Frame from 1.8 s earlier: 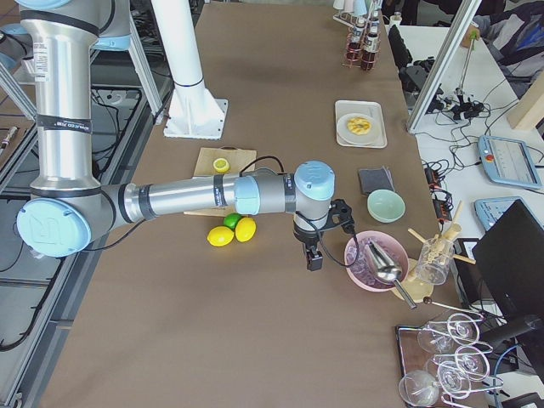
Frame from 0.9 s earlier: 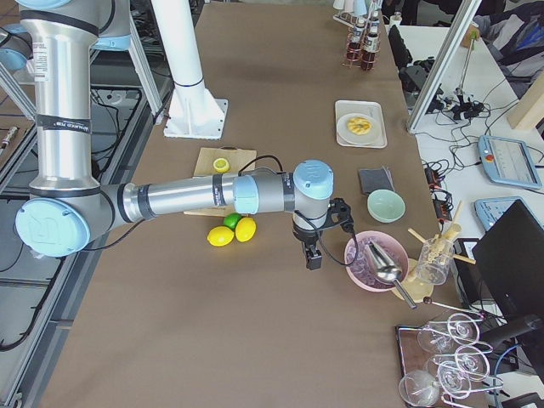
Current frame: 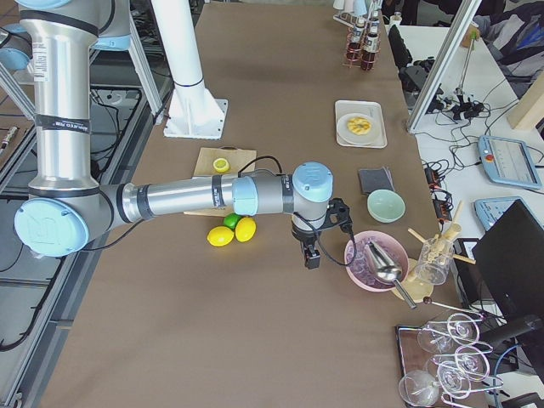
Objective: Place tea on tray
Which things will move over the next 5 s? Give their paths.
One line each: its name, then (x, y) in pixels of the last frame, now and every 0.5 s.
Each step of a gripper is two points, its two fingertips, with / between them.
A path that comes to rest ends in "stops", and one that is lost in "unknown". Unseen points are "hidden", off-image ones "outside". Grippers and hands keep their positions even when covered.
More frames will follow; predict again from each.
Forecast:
tea bottle with white cap: (354, 41) (354, 41) (354, 41) (354, 41) (354, 41) (354, 41) (354, 41) (354, 41) (354, 41) (356, 37) (360, 25)
robot's left gripper: outside outside outside outside outside/(333, 4) (346, 12)/(344, 19) (352, 16)/(349, 24) (357, 19)/(354, 27) (361, 21)/(360, 28) (363, 23)/(362, 26) (369, 10)/(368, 13)
robot's right gripper: (299, 237)/(309, 264) (296, 235)/(306, 262) (294, 233)/(304, 260) (294, 232)/(304, 260) (294, 232)/(303, 259) (294, 232)/(304, 259) (293, 231)/(303, 258) (292, 229)/(302, 256) (293, 227)/(303, 253) stops

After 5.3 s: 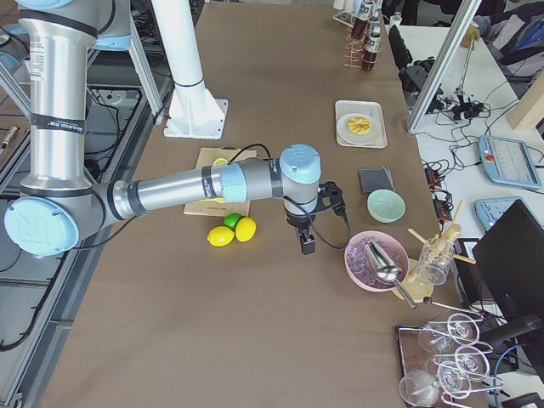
tea bottle with white cap: (362, 18) (350, 15) (339, 15) (328, 45) (316, 73) (303, 92) (294, 100) (292, 102) (290, 104) stops
robot's left gripper: outside/(370, 3) outside outside (337, 23)/(336, 27) (325, 53)/(325, 56) (308, 74)/(308, 78) (301, 81)/(301, 85) (299, 82)/(299, 86) (298, 83)/(297, 88) (298, 73)/(296, 83) (315, 53)/(313, 63)
robot's right gripper: (295, 224)/(305, 250) (295, 224)/(305, 251) (295, 224)/(305, 250) (294, 225)/(303, 252) (292, 225)/(302, 252) (294, 213)/(305, 238) (296, 199)/(306, 224) (296, 194)/(308, 218) (297, 191)/(309, 214) (303, 158)/(312, 182) (300, 102)/(304, 123)

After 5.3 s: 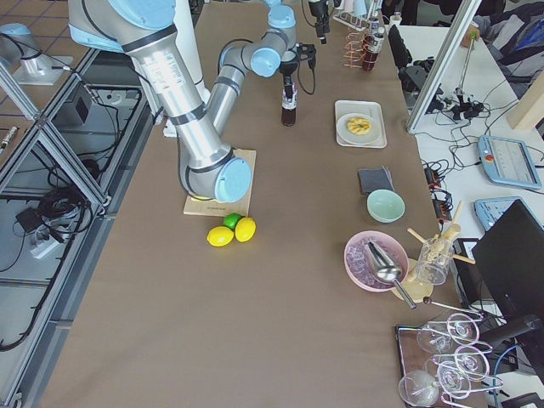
tea bottle with white cap: (289, 105) (289, 105) (289, 105) (289, 105) (292, 104) (305, 95) (322, 88) (342, 85) (355, 89) (357, 91) (358, 94)
robot's left gripper: (326, 36)/(322, 46) (325, 15)/(319, 23) (317, 0)/(310, 7) outside/(309, 6) outside/(309, 6) outside/(308, 6) outside/(300, 0) outside/(294, 2) stops
robot's right gripper: (290, 81)/(291, 99) (279, 63)/(278, 78) (291, 72)/(290, 85) (291, 81)/(291, 92) (290, 84)/(290, 90) (299, 76)/(299, 81) (322, 65)/(322, 69) (344, 63)/(345, 67) (359, 68)/(359, 73) (361, 72)/(361, 77) (360, 72)/(361, 78)

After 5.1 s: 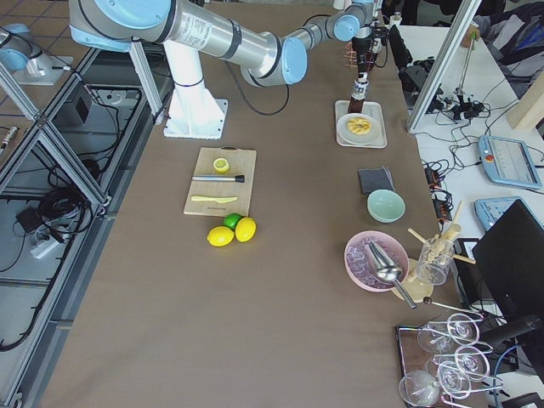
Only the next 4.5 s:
robot's right gripper: (360, 70)/(360, 77) (362, 58)/(363, 71) (351, 93)/(356, 108) (339, 154)/(348, 172) (318, 215)/(329, 240) (292, 251)/(300, 280) (285, 271)/(293, 300) (289, 262)/(298, 291) (294, 253)/(305, 282) (296, 252)/(307, 281)

